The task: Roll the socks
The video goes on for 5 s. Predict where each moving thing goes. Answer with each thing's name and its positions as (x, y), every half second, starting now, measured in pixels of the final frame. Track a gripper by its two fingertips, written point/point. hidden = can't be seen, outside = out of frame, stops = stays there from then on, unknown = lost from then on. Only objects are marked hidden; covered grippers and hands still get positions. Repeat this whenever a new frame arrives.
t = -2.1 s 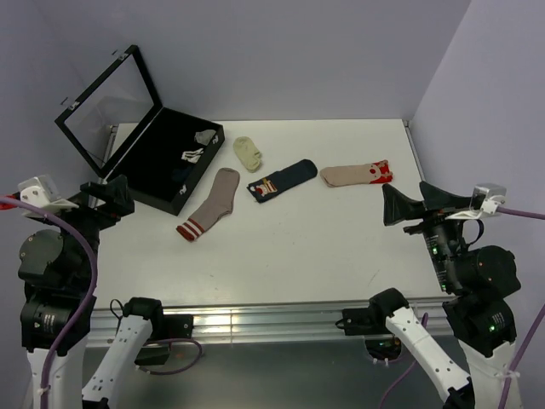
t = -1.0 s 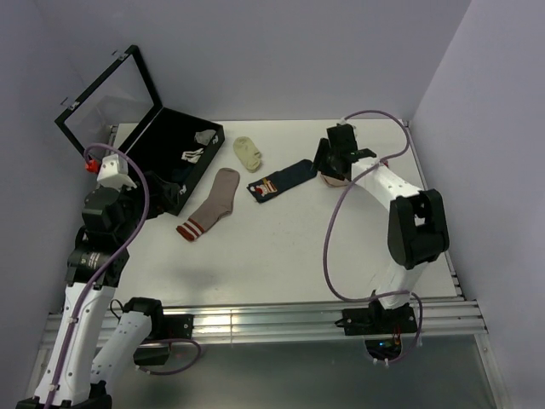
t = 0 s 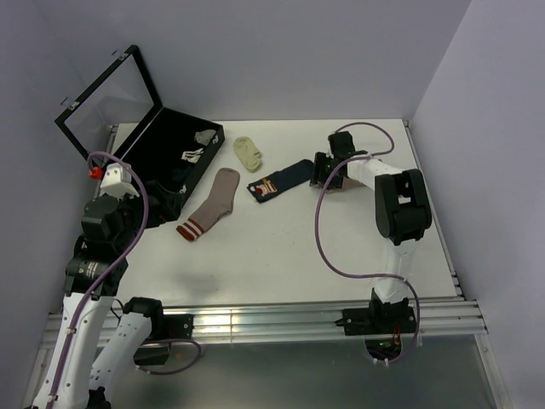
tan and red reindeer sock: (355, 177) (336, 193) (317, 210) (298, 226) (296, 227) (296, 227) (295, 227) stops
robot's left gripper: (153, 200)/(181, 194) (163, 203)/(190, 199) (173, 211)/(197, 205) (176, 216)/(199, 207) (177, 219)/(200, 209) (179, 221)/(202, 210) (188, 224)/(209, 213) (208, 236)/(227, 226) (226, 244)/(243, 238) (235, 251)/(250, 246) (250, 245)/(260, 242)
robot's right gripper: (310, 186)/(324, 189) (271, 242)/(285, 241) (256, 240)/(270, 233) (260, 253)/(272, 244) (264, 256)/(273, 248) (266, 253)/(271, 249) (266, 254)/(266, 254) (259, 247)/(259, 247) (265, 251)/(265, 251) (269, 252)/(269, 252) (269, 251)/(269, 251)

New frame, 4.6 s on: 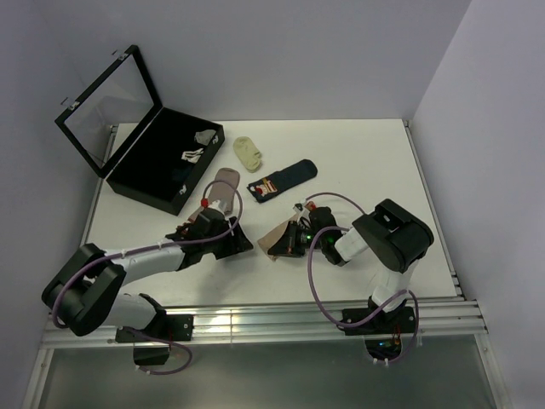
tan and red reindeer sock: (291, 231) (294, 230) (296, 229) (298, 228) (298, 228) (299, 227) (299, 227) (300, 227) (301, 227) (301, 226) (296, 227)
robot's left gripper: (238, 250)/(252, 246) (253, 245)/(260, 243) (261, 243)/(262, 242) (261, 243)/(263, 242) (256, 243)/(268, 239) (262, 242)/(269, 239) (268, 239)/(268, 238) (266, 239)/(267, 239) (266, 239)/(266, 239) (265, 240)/(265, 240) (247, 242)/(262, 236)
robot's right gripper: (269, 251)/(269, 251) (269, 251)/(269, 251) (270, 245)/(273, 246) (274, 245)/(274, 245) (276, 245)/(276, 245) (275, 244)/(275, 244) (277, 244)/(277, 244) (271, 242)/(277, 240) (268, 249)/(274, 245) (268, 248)/(274, 245) (270, 252)/(270, 252)

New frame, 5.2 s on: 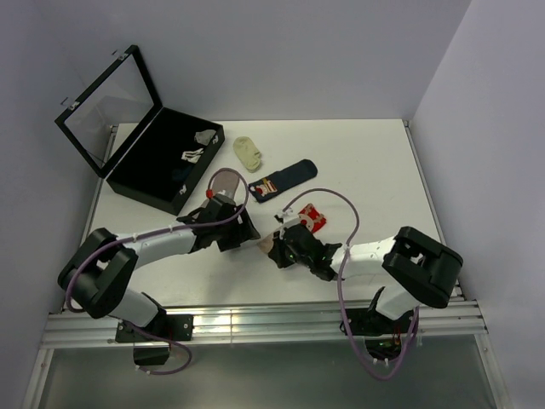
tan and red reindeer sock: (293, 230) (296, 232) (300, 232) (301, 232) (302, 232) (302, 231) (299, 231) (293, 232) (297, 234) (301, 234) (304, 235)
robot's left gripper: (240, 244)/(259, 236) (247, 248)/(263, 241) (261, 246)/(270, 243) (269, 244)/(269, 244) (267, 240)/(267, 240) (266, 240)/(266, 240) (259, 238)/(259, 238) (244, 242)/(262, 233) (249, 244)/(264, 237) (261, 244)/(272, 239) (270, 240)/(275, 238)
robot's right gripper: (271, 254)/(271, 254) (276, 252)/(276, 252) (276, 253)/(276, 253) (276, 248)/(280, 250) (266, 239)/(274, 237) (270, 254)/(277, 250) (270, 247)/(270, 247) (272, 255)/(272, 255) (281, 252)/(281, 252) stops

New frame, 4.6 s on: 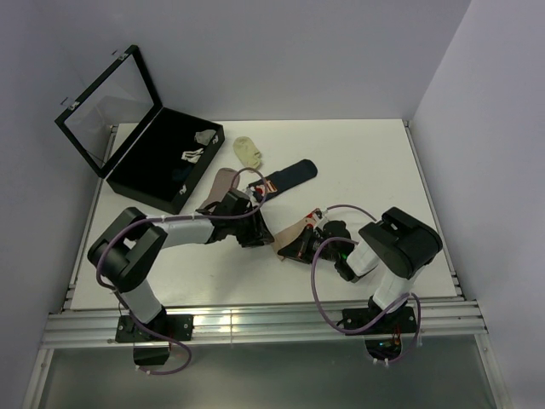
tan and red reindeer sock: (301, 234) (304, 235) (307, 235) (304, 233) (287, 227) (290, 229) (294, 230) (298, 232) (301, 233) (298, 230) (295, 232)
robot's left gripper: (263, 243)/(273, 239) (271, 240)/(276, 238) (272, 239)/(275, 238) (272, 239)/(275, 238) (250, 244)/(254, 242) (244, 242)/(260, 233) (256, 244)/(270, 238) (268, 240)/(275, 237) (273, 236)/(273, 236) (268, 235)/(268, 235) (265, 237)/(265, 237)
robot's right gripper: (279, 252)/(279, 252) (279, 248)/(280, 249) (271, 238)/(280, 237) (278, 249)/(281, 248) (270, 249)/(270, 249) (279, 248)/(279, 248) (281, 249)/(281, 249) (281, 249)/(281, 249) (280, 242)/(284, 244) (271, 242)/(281, 240) (266, 248)/(275, 244)

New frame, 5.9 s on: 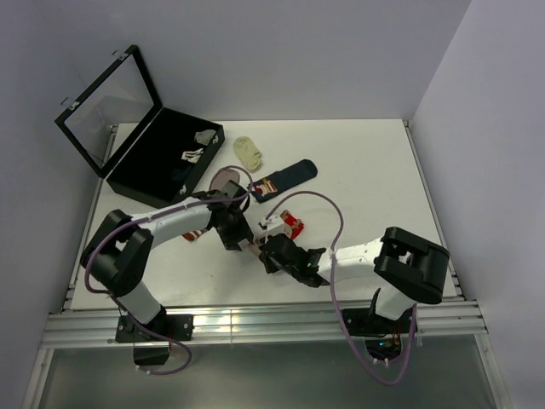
robot's left gripper: (242, 248)/(252, 242) (243, 244)/(256, 236) (250, 244)/(260, 237) (257, 244)/(259, 242) (256, 236)/(257, 236) (255, 238)/(256, 238) (255, 239)/(256, 238) (248, 239)/(255, 235) (236, 237)/(248, 230) (241, 245)/(251, 237) (245, 249)/(251, 243)
robot's right gripper: (262, 256)/(262, 256) (268, 253)/(268, 253) (268, 253)/(268, 253) (267, 253)/(267, 253) (261, 242)/(270, 242) (257, 249)/(268, 243) (259, 251)/(267, 246) (264, 249)/(264, 249) (264, 252)/(264, 252) stops

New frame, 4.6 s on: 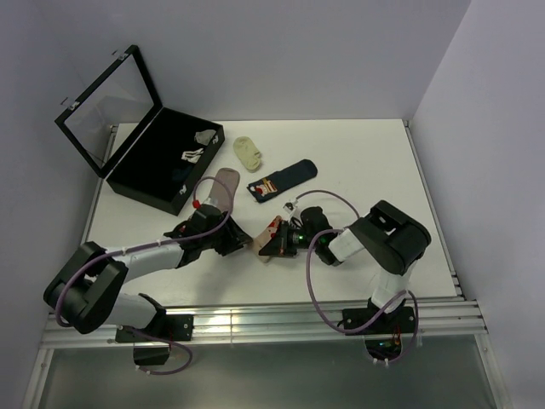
robot's left gripper: (243, 245)/(251, 238) (247, 247)/(253, 243) (252, 241)/(252, 241) (251, 232)/(251, 232) (252, 233)/(252, 233) (252, 233)/(252, 233) (246, 232)/(251, 230) (236, 237)/(250, 228) (244, 240)/(251, 235) (253, 234)/(253, 234) (250, 233)/(250, 233)
robot's right gripper: (260, 252)/(260, 252) (260, 254)/(260, 254) (260, 250)/(263, 250) (256, 243)/(268, 240) (257, 245)/(268, 238) (254, 248)/(262, 241) (260, 242)/(260, 242) (258, 247)/(258, 247) (258, 248)/(258, 248) (260, 244)/(264, 245) (253, 240)/(264, 236)

